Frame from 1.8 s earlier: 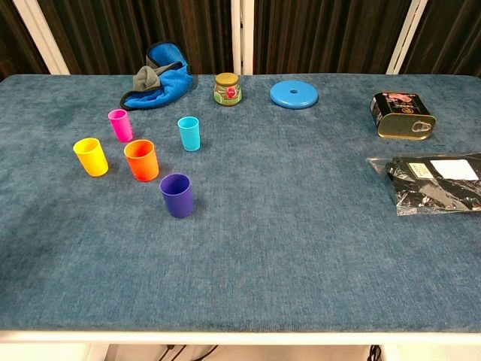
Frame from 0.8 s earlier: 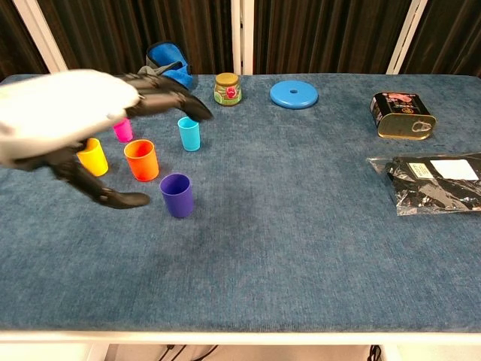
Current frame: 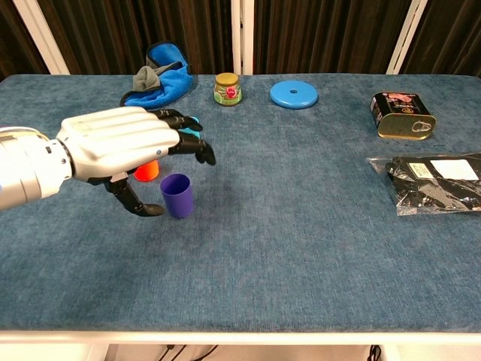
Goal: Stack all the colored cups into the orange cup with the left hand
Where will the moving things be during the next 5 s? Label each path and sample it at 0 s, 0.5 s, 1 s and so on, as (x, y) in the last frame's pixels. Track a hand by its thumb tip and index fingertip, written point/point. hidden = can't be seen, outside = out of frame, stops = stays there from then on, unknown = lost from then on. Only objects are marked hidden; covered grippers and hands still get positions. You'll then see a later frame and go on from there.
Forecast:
purple cup: (177, 196) (177, 196) (177, 195) (171, 157) (151, 136) (138, 133) (135, 131) (135, 143) (140, 156) stops
left robot hand: (162, 211)/(212, 162) (159, 212)/(195, 181) (168, 205)/(195, 181) (164, 167)/(185, 140) (145, 146)/(164, 120) (132, 142)/(151, 117) (128, 141)/(147, 117) (117, 140)/(145, 104) (92, 143)/(127, 91) (72, 160)/(101, 119) (77, 165)/(101, 133)

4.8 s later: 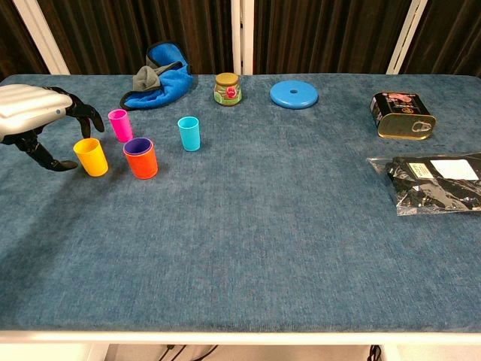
yellow cup: (91, 157) (90, 158) (99, 143) (128, 114) (132, 136) (138, 149) (140, 154) stops
left robot hand: (75, 165)/(101, 130) (80, 164)/(100, 138) (93, 149)/(106, 126) (122, 120)/(133, 95) (126, 138)/(140, 109) (131, 131)/(154, 76) (162, 130)/(189, 73) (181, 139)/(205, 96) (181, 143)/(195, 116) (184, 138)/(198, 116) (186, 136)/(195, 116)

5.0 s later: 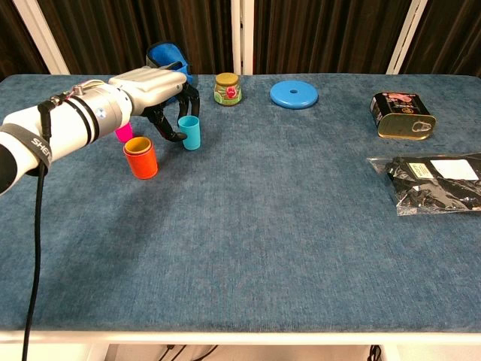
light blue cup: (189, 132) (175, 111) (137, 110) (123, 129) (131, 139) (137, 149) (140, 153) stops
pink cup: (121, 126) (121, 126) (121, 126) hidden (121, 126) (121, 126) (121, 126) (121, 126) (121, 126) (121, 124) (125, 111)
left robot hand: (186, 136)/(195, 116) (169, 116)/(181, 92) (130, 116)/(143, 88) (117, 135)/(129, 110) (118, 133)/(132, 105) (108, 111)/(125, 73) (101, 113)/(117, 77) (107, 124)/(122, 95) (113, 130)/(125, 107) (115, 128)/(122, 108) (119, 115)/(126, 95)

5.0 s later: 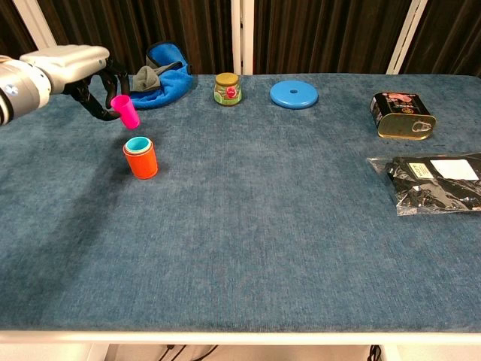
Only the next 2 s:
pink cup: (125, 111) (132, 104) (127, 123) (132, 131) (139, 151)
left robot hand: (119, 115)/(126, 95) (123, 108)/(134, 86) (118, 126)/(130, 106) (123, 135)/(135, 114) (114, 136)/(149, 75)

